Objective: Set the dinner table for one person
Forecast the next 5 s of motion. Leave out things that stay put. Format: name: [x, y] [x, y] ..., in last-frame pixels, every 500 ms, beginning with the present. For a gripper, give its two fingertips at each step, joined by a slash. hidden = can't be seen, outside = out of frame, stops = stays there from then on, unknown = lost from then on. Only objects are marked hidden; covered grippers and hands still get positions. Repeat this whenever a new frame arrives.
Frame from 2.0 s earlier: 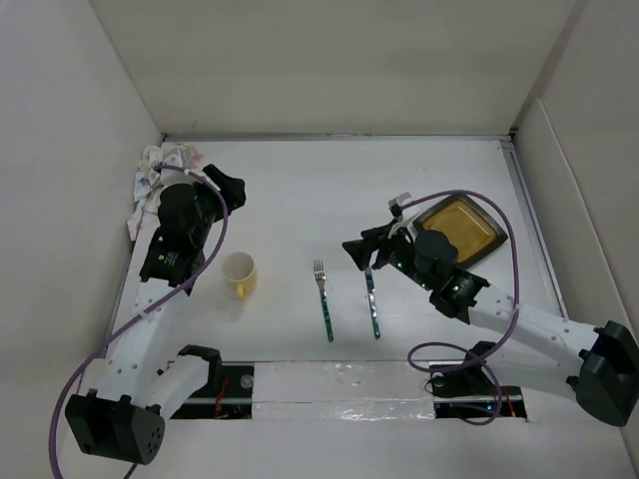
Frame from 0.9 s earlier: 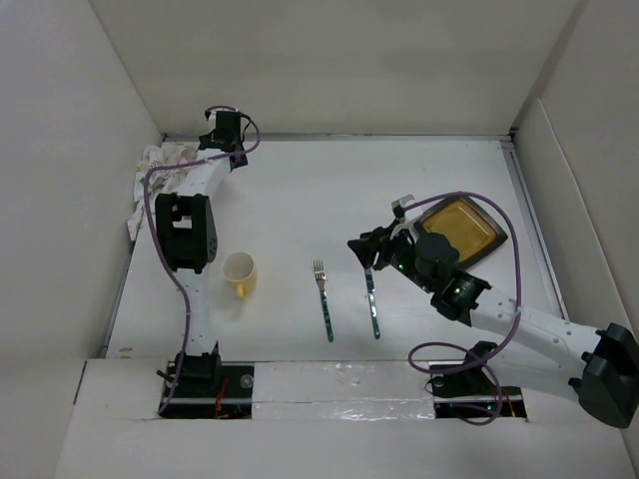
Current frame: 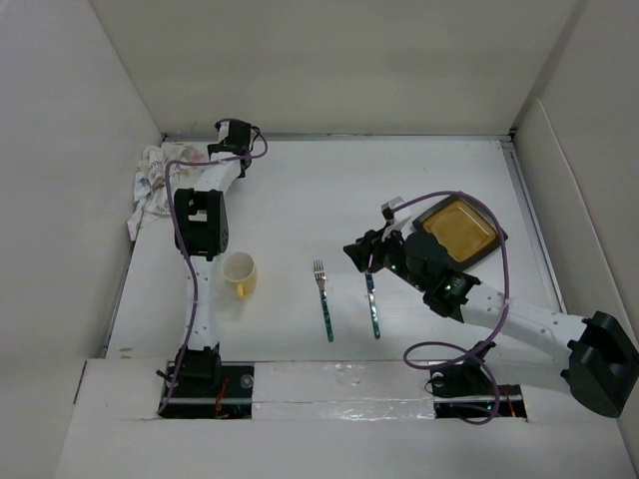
animal-print cloth placemat: [165, 184] [165, 184] [165, 184] [189, 181] [265, 178] [343, 180] [343, 179] [343, 179] [343, 178] [339, 174] [319, 175]
robot's left gripper: [214, 178]/[228, 177] [215, 177]/[226, 176] [214, 179]/[218, 178] [227, 174]/[229, 174] [315, 119]/[318, 119] [325, 168]/[328, 168] [354, 219]/[364, 223] [355, 212]/[368, 219] [359, 214]/[362, 216] [320, 151]/[323, 151] [249, 114]/[252, 113]
robot's right gripper: [343, 246]/[354, 241] [344, 245]/[355, 240] [345, 245]/[356, 239] [345, 245]/[356, 240] [348, 242]/[361, 236] [359, 230]/[359, 230] [397, 210]/[406, 212] [400, 216]/[410, 219] [405, 214]/[416, 217] [383, 223]/[399, 225] [317, 223]/[336, 219]

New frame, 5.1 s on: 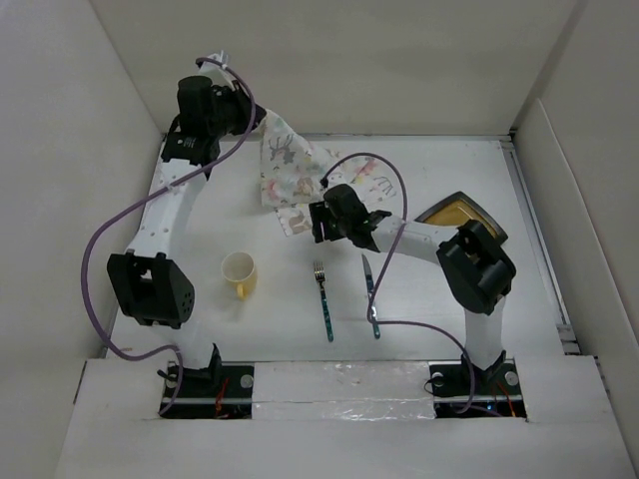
animal-print cloth placemat: [313, 176] [318, 182] [299, 191] [294, 186] [297, 194] [297, 195] [297, 195] [308, 187] stops
robot's left gripper: [263, 110]/[266, 109] [280, 83]/[283, 83] [258, 100]/[262, 100] [242, 99]/[245, 99] [244, 130]/[247, 129] [241, 141]/[244, 140] [241, 147]/[244, 146] [243, 148]/[246, 147] [249, 151]/[252, 150] stops
robot's right gripper: [315, 231]/[334, 226] [298, 247]/[318, 238] [298, 267]/[314, 256] [303, 243]/[307, 241] [355, 210]/[362, 209] [323, 229]/[341, 223] [339, 222]/[339, 222] [371, 186]/[388, 185] [351, 231]/[366, 228] [356, 226]/[358, 226] [352, 229]/[352, 229]

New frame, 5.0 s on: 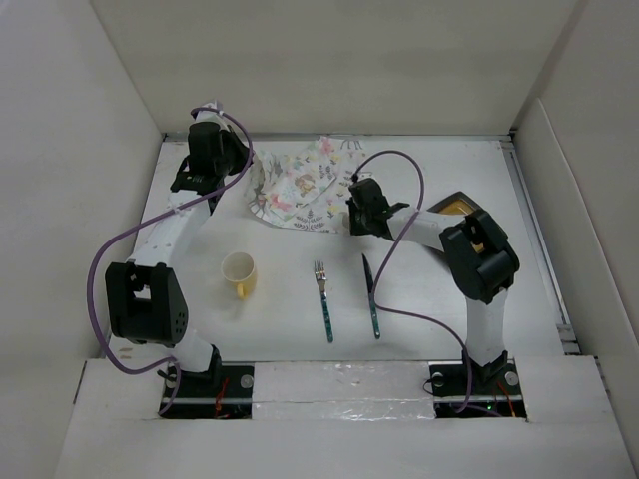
animal-print cloth placemat: [308, 187] [320, 189] [336, 172] [312, 162] [312, 180] [314, 196] [316, 206] stops
robot's left gripper: [249, 151]/[252, 150] [242, 141]/[245, 140] [180, 114]/[181, 112] [190, 108]/[190, 106] [199, 143]/[200, 140] [219, 217]/[220, 215] [219, 238]/[220, 236] [215, 243]/[217, 240] [208, 238]/[215, 226] [225, 193]/[229, 193] [230, 219]/[241, 220]
robot's right gripper: [352, 229]/[352, 229] [380, 183]/[380, 183] [459, 108]/[459, 108] [408, 91]/[408, 91] [410, 140]/[410, 140] [406, 228]/[406, 228] [413, 243]/[413, 243] [412, 242]/[413, 242] [405, 240]/[419, 244] [472, 217]/[491, 234] [480, 242]/[493, 260]

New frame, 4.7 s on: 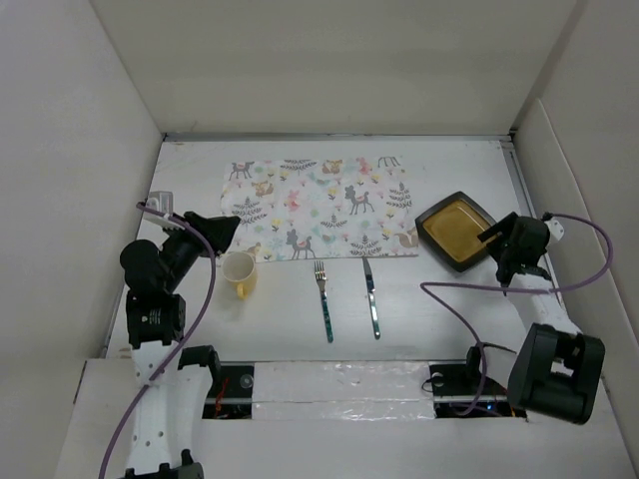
square black and amber plate: [460, 232] [460, 232] [462, 229] [482, 228] [435, 206] [352, 182] [313, 187] [313, 205] stops
robot's left gripper: [226, 216]/[237, 215] [231, 221]/[242, 222] [230, 222]/[241, 223] [229, 222]/[240, 222] [228, 221]/[239, 221] [228, 221]/[239, 221] [227, 221]/[238, 220] [227, 221]/[238, 220] [227, 221]/[239, 220] [230, 221]/[235, 220] [215, 222]/[234, 219]
robot's right gripper: [486, 231]/[503, 251] [476, 238]/[485, 254] [479, 244]/[480, 247] [514, 234]/[514, 234] [499, 207]/[499, 207] [369, 170]/[369, 170] [343, 179]/[343, 179] [341, 194]/[341, 194] [343, 197]/[348, 206] [362, 190]/[362, 190] [257, 291]/[275, 276]

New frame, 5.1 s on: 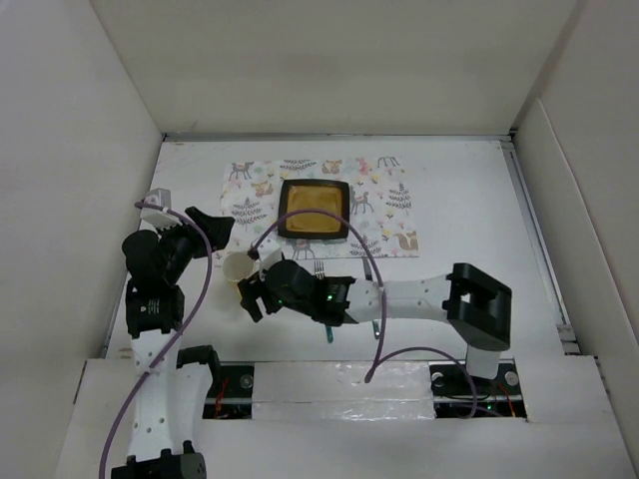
yellow mug: [240, 273] [240, 273] [242, 270] [241, 268] [281, 241] [382, 146] [397, 157] [390, 161] stops
robot's right gripper: [242, 300]/[264, 282] [243, 291]/[260, 282] [258, 284]/[274, 275] [250, 275]/[252, 273] [283, 244]/[286, 242] [385, 155]/[388, 155] [396, 162]/[400, 162] [390, 165]/[393, 165] [385, 163]/[405, 165] [374, 237]/[374, 237] [367, 307]/[382, 303]

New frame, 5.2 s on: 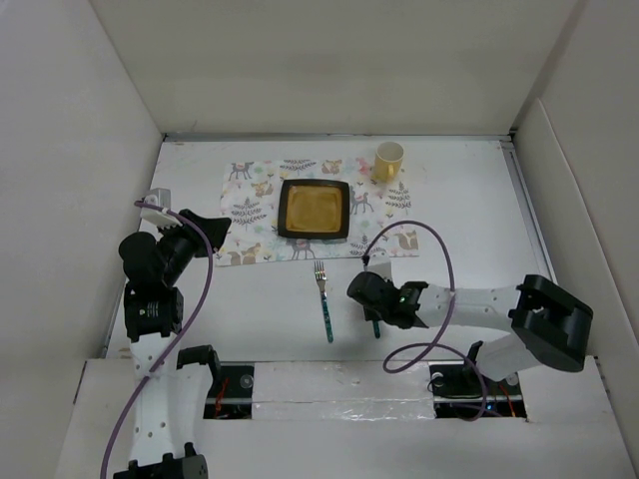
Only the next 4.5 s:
green-handled knife: [371, 296] [365, 289] [367, 232] [369, 201] stops
green-handled fork: [323, 300] [323, 300] [323, 300] [323, 300] [323, 300] [323, 300] [314, 309] [277, 284] [248, 223] [249, 212]
robot's left gripper: [220, 219]/[228, 217] [221, 219]/[229, 217] [221, 218]/[229, 217] [222, 218]/[230, 217] [222, 218]/[230, 217] [219, 219]/[233, 217] [218, 219]/[232, 216] [198, 223]/[211, 214] [189, 225]/[204, 213] [190, 225]/[206, 212]
robot's right gripper: [368, 308]/[375, 306] [373, 326]/[373, 326] [378, 233]/[378, 233] [370, 207]/[370, 207] [366, 213]/[375, 213] [330, 285]/[333, 283] [323, 313]/[324, 313] [284, 305]/[285, 305] [253, 217]/[254, 217] [249, 220]/[250, 220]

